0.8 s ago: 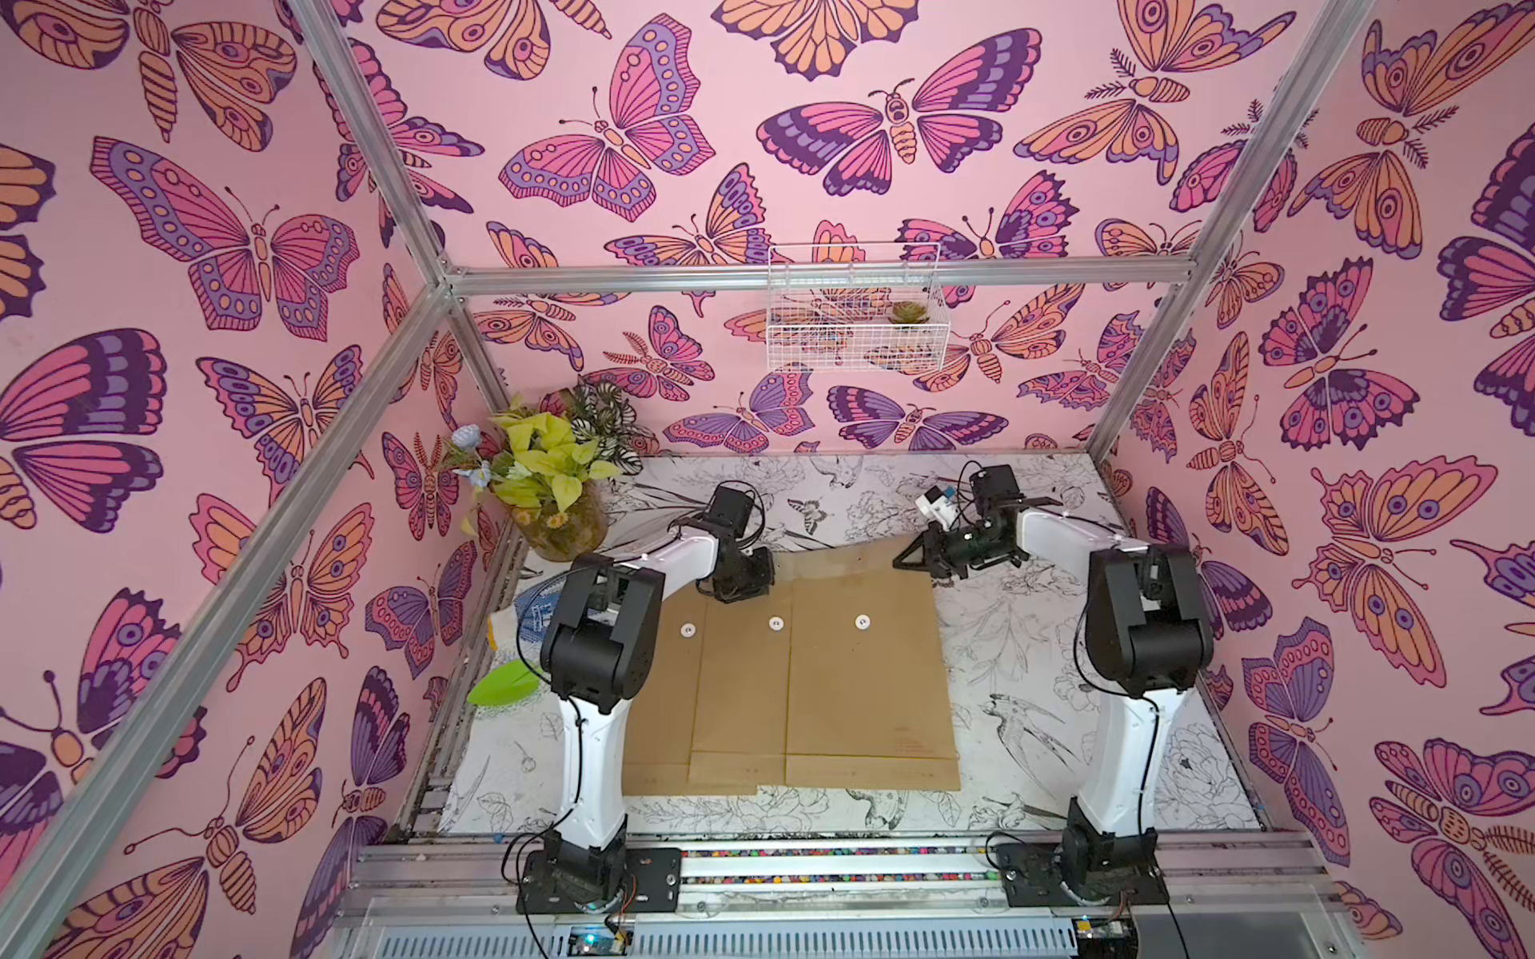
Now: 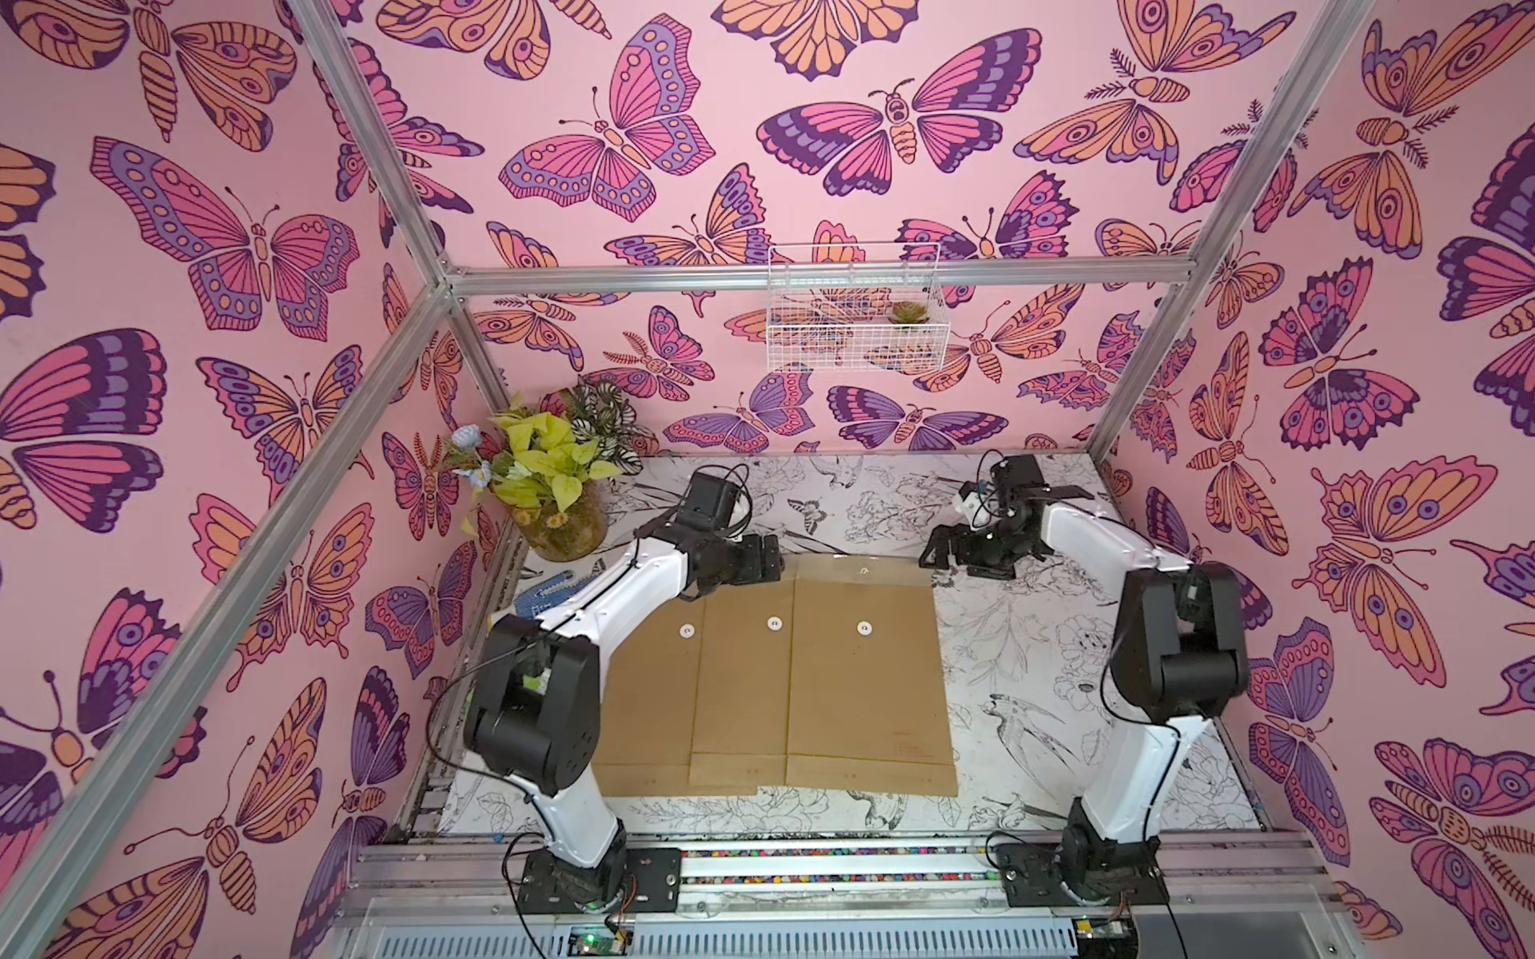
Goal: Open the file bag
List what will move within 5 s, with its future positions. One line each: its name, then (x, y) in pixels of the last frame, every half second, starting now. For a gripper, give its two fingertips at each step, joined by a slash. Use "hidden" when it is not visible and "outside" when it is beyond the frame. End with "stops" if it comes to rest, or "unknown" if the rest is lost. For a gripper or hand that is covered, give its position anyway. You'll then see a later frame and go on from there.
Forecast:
robot's left gripper: (734, 571)/(783, 565) (651, 546)/(717, 545) (625, 588)/(690, 590) (597, 599)/(660, 595) (583, 606)/(646, 603) (608, 606)/(666, 608) (600, 584)/(658, 583) stops
robot's right gripper: (920, 562)/(966, 571) (938, 513)/(989, 508) (960, 533)/(1017, 529) (1004, 555)/(1068, 563) (1011, 554)/(1073, 563) (1009, 542)/(1071, 547) (1009, 595)/(1071, 600) (995, 585)/(1053, 588) stops

